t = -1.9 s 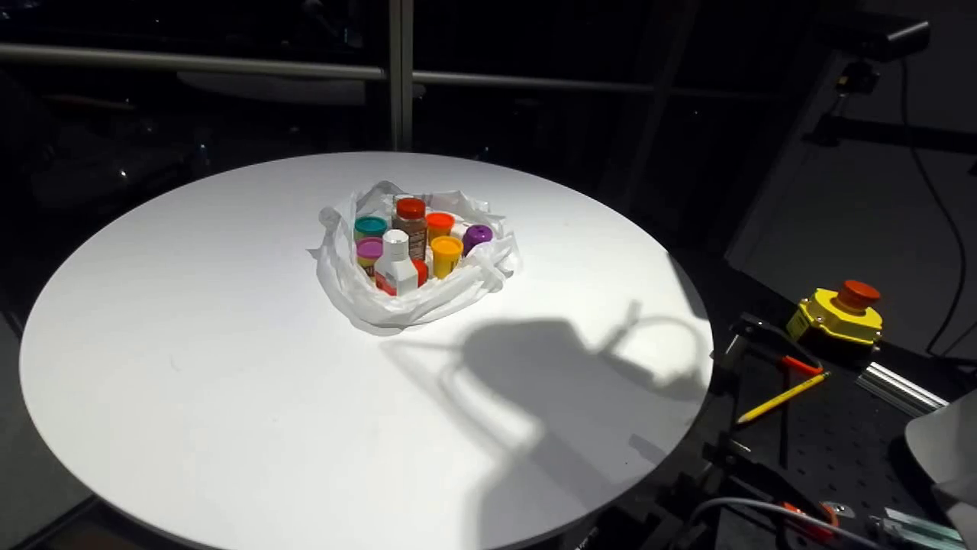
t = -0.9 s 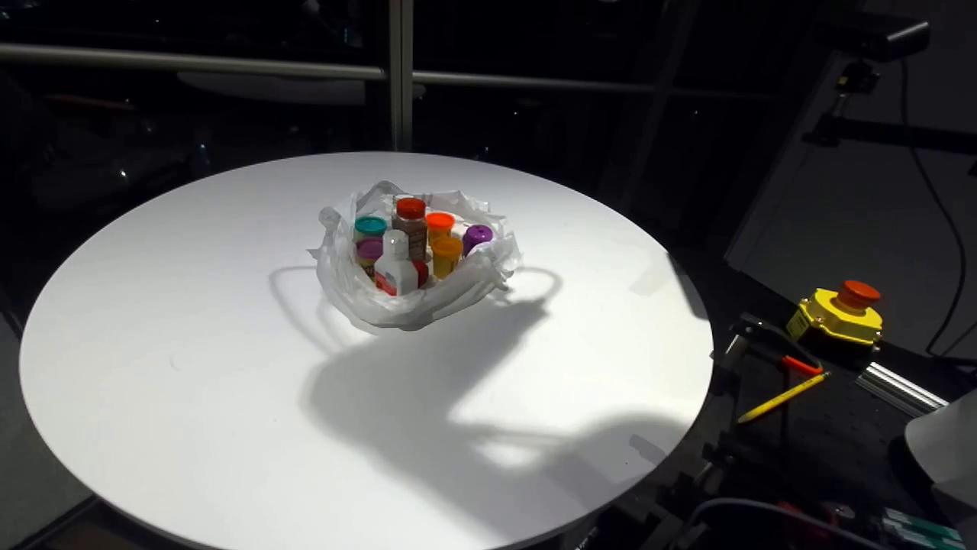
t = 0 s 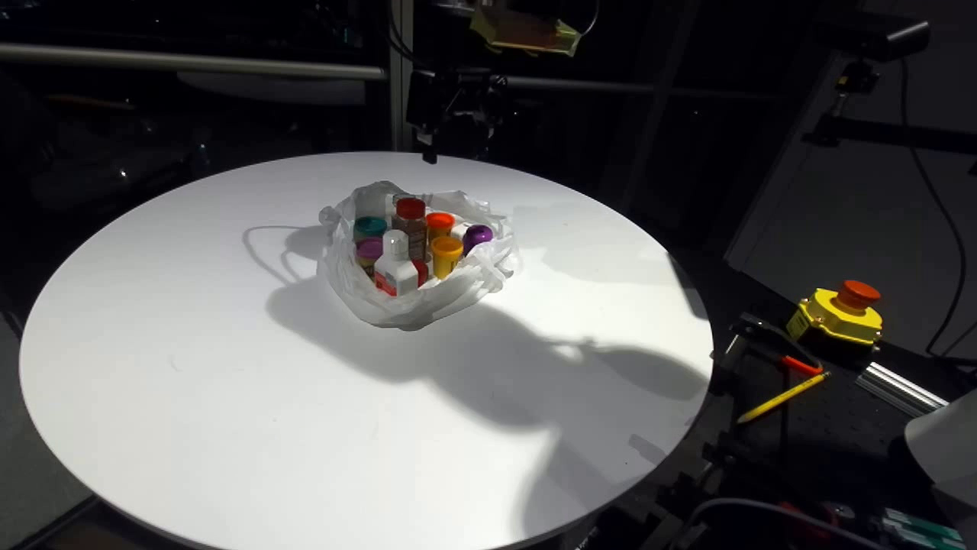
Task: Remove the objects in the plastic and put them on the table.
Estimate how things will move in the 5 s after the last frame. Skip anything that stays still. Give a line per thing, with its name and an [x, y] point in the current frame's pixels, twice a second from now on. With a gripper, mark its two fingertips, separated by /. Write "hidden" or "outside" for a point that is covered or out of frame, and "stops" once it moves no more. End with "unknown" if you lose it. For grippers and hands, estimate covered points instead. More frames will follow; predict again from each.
spice jar with red lid: [409, 231] [409, 231] [410, 231] [406, 227] [431, 176] [517, 164] [569, 202] [570, 239] [563, 251] stops
gripper: [478, 154]/[433, 162] [444, 194]/[399, 206] [431, 212]/[393, 225] [420, 217]/[397, 224] [438, 154]/[412, 158] [535, 133]/[509, 134] [600, 192]/[576, 194] [586, 234]/[562, 235] [587, 230]/[549, 230] [558, 149]/[511, 157] [462, 159]/[414, 173]

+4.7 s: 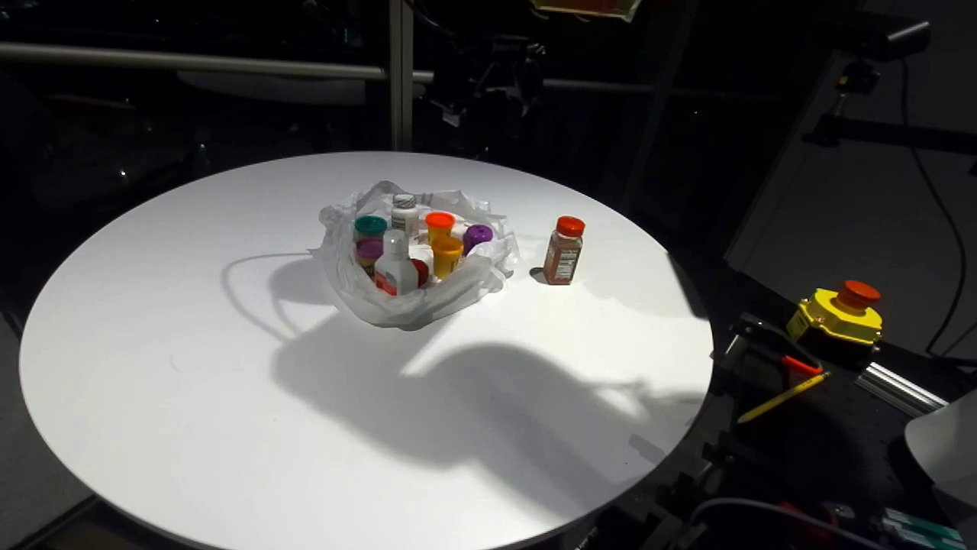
white bottle with red label: [395, 269] [395, 269] [395, 269] [396, 269] [398, 268] [397, 260] [396, 252] [431, 244] [489, 237] [517, 248] [524, 272]
gripper: [508, 135]/[459, 146] [444, 194]/[401, 212] [433, 224]/[396, 246] [427, 236]/[394, 256] [413, 252]/[400, 261] [412, 244]/[388, 264] [404, 238]/[392, 249] [412, 188]/[396, 198] [502, 191]/[484, 201] [540, 223]/[523, 230] [540, 259]/[523, 265]

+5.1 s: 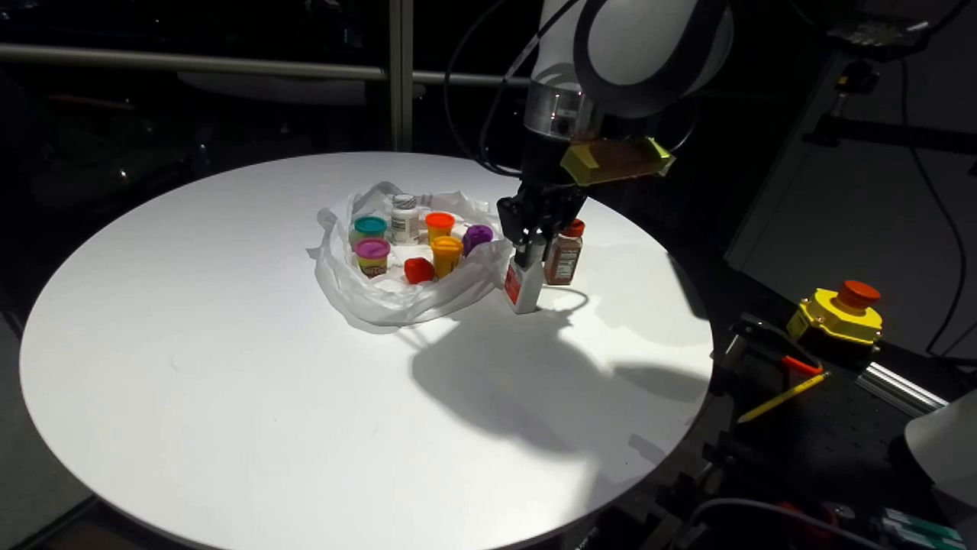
gripper: [539, 258]/[522, 264] [535, 181]/[493, 186] [499, 128]/[445, 125] [458, 167]/[406, 168] [452, 179]/[404, 181] [428, 177]/[378, 175] [433, 189]/[384, 189] [427, 204]/[391, 205] [411, 213]/[402, 213] [407, 201]/[398, 201] [417, 207]/[379, 210]

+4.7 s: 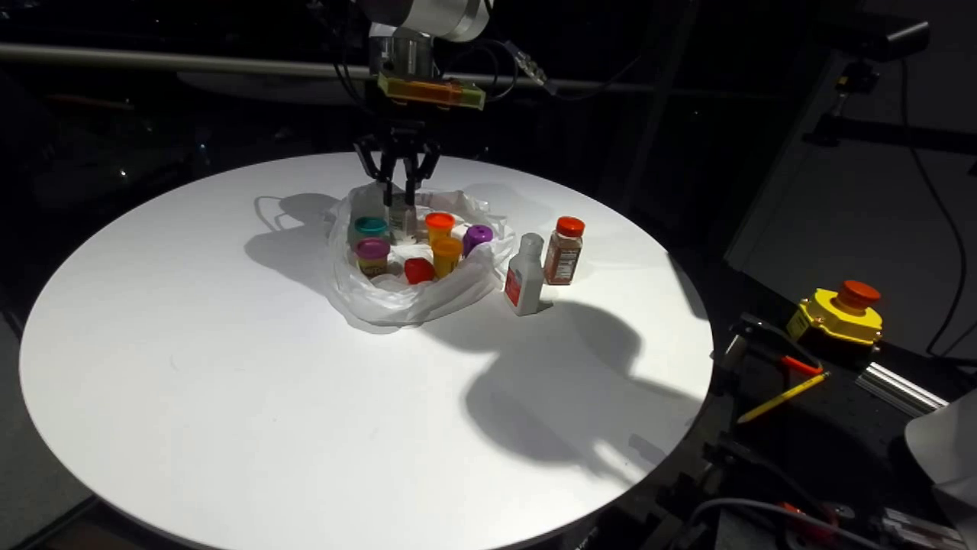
small white pill bottle: [401, 218] [402, 218] [403, 218] [403, 218] [400, 213] [400, 179] [421, 130] [486, 161] [535, 191] [535, 214] [536, 234]
gripper: [411, 204]/[391, 205] [423, 202]/[376, 207] [430, 193]/[381, 198] [425, 200]/[388, 204] [415, 210]/[393, 213] [406, 171]/[383, 172] [443, 108]/[418, 107] [522, 130]/[499, 129] [554, 187]/[532, 186] [554, 205]/[533, 204] [565, 205]/[531, 202]

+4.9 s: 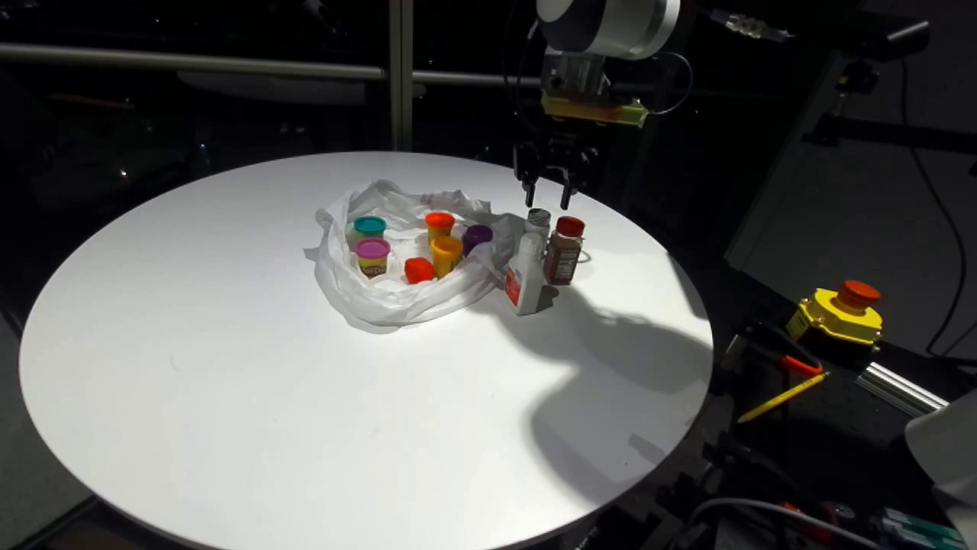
yellow tub with red-orange lid: [440, 231] [440, 231] [440, 231] [440, 231] [440, 231] [440, 231] [440, 231] [439, 231] [435, 227] [425, 202] [415, 234]
gripper: [563, 208]/[532, 207] [564, 144]/[516, 137] [540, 108]/[487, 99] [540, 113]/[488, 104] [490, 164]/[440, 163] [454, 204]/[404, 211] [458, 209]/[410, 219] [460, 216]/[415, 227] [453, 225]/[427, 232] [442, 191]/[413, 197] [432, 208]/[398, 220]

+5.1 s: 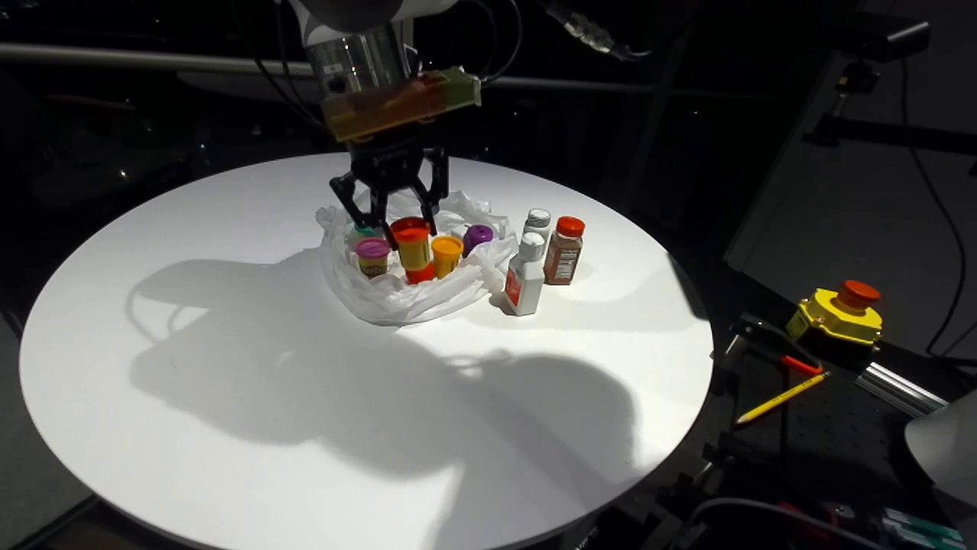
yellow tub with red-orange lid: [412, 243] [405, 283] [403, 297] [412, 274] [434, 300] [455, 324] stops
gripper: [432, 231]/[398, 245] [425, 293]/[397, 312] [408, 277]/[378, 296] [429, 263]/[397, 280] [460, 291]/[429, 311] [473, 305]/[436, 332] [466, 210]/[419, 242] [464, 204]/[419, 235] [457, 204]/[415, 239] [412, 208]/[376, 245] [392, 230]/[362, 264]

